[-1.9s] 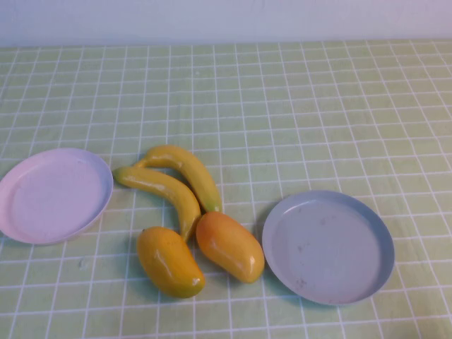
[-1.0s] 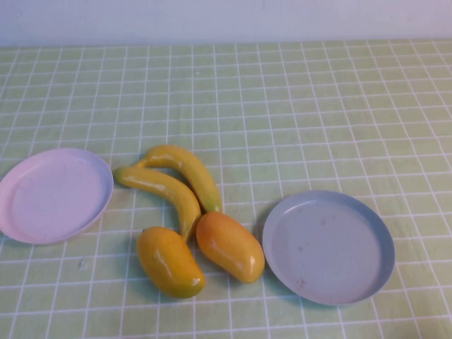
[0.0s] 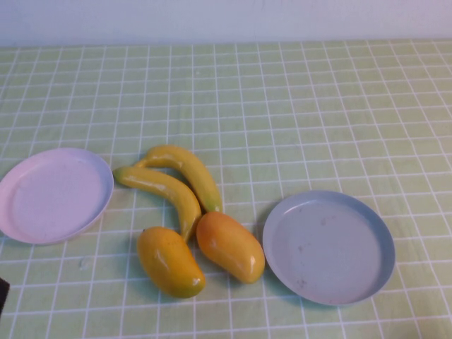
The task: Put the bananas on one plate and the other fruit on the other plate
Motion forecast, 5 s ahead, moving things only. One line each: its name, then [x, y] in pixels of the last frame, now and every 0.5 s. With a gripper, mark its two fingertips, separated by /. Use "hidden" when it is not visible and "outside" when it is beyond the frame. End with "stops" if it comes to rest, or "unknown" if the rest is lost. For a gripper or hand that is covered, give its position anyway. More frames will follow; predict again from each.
yellow mango with green tip: [169, 262] [169, 262] [169, 262] [169, 262] [169, 262] [168, 263] [165, 265] [97, 231] [54, 210] [46, 207] [38, 203]
robot's left gripper: outside [60, 252]/[60, 252] [163, 239]/[163, 239] [182, 246]/[207, 251] [146, 244]/[192, 244] [139, 261]/[184, 261] [146, 269]/[185, 272] [120, 238]/[161, 245] [12, 195]/[54, 200] [16, 200]/[54, 206] [10, 164]/[56, 168]

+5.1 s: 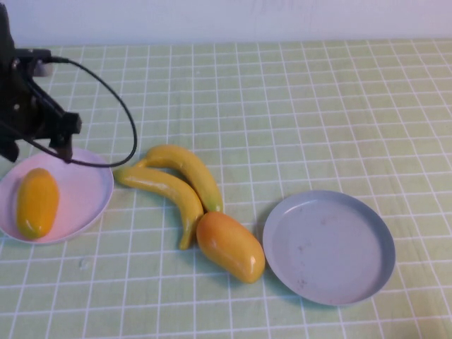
yellow mango with green tip: [37, 203] [45, 202] [54, 202] [53, 202] [52, 202] [51, 202] [51, 202] [43, 202] [34, 203] [27, 203] [23, 202]
orange mango: [230, 246] [230, 246] [230, 246] [230, 246] [231, 247] [173, 214] [115, 181] [91, 183] [77, 194] [73, 196] [78, 192]
robot's left gripper: [21, 155]/[66, 157] [172, 163]/[213, 180] [228, 176]/[227, 217] [233, 225]/[217, 262] [243, 233]/[227, 268] [237, 215]/[237, 251] [117, 154]/[148, 168] [72, 175]/[108, 180] [59, 177]/[96, 182] [54, 174]/[95, 180] [61, 131]/[62, 131]

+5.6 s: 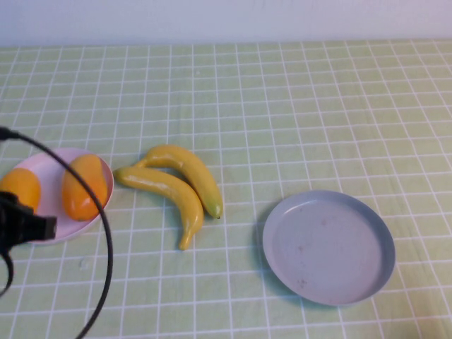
robot's left gripper: [22, 217]/[23, 217] outside outside outside outside stops
robot's right gripper: outside outside outside outside outside outside outside outside outside [347, 224]/[348, 223] [213, 215]/[231, 194]

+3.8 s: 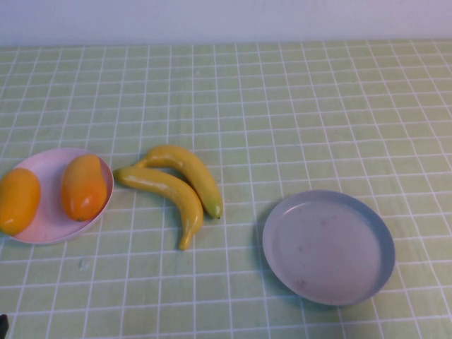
yellow banana: [188, 171] [188, 171] [188, 171] [188, 171] [192, 168] [196, 168] [217, 103] [264, 137] [317, 197] [348, 234] [347, 236]
yellow banana: [170, 194] [170, 194] [170, 194] [170, 194] [170, 194] [177, 212] stops
robot's right gripper: outside [409, 222]/[409, 222] [262, 237]/[275, 221] [176, 168]/[195, 149] [189, 173]/[206, 157] [194, 175]/[208, 163] [212, 110]/[232, 100] [312, 161]/[337, 153] [351, 232]/[375, 229] [340, 242]/[368, 238] [309, 209]/[343, 200]

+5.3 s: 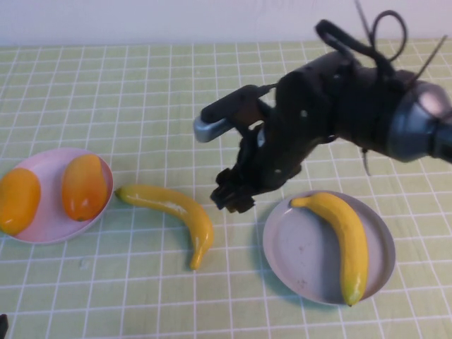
yellow banana: [177, 212] [177, 212] [206, 208] [255, 201] [289, 205] [302, 228] [316, 251] stops
robot's right gripper: [230, 204]/[257, 185] [178, 209]/[201, 188] [183, 219]/[200, 204] [212, 186]/[231, 174] [313, 238]/[336, 232] [322, 254]/[348, 248] [319, 236]/[348, 230] [412, 242]/[412, 242] outside outside outside

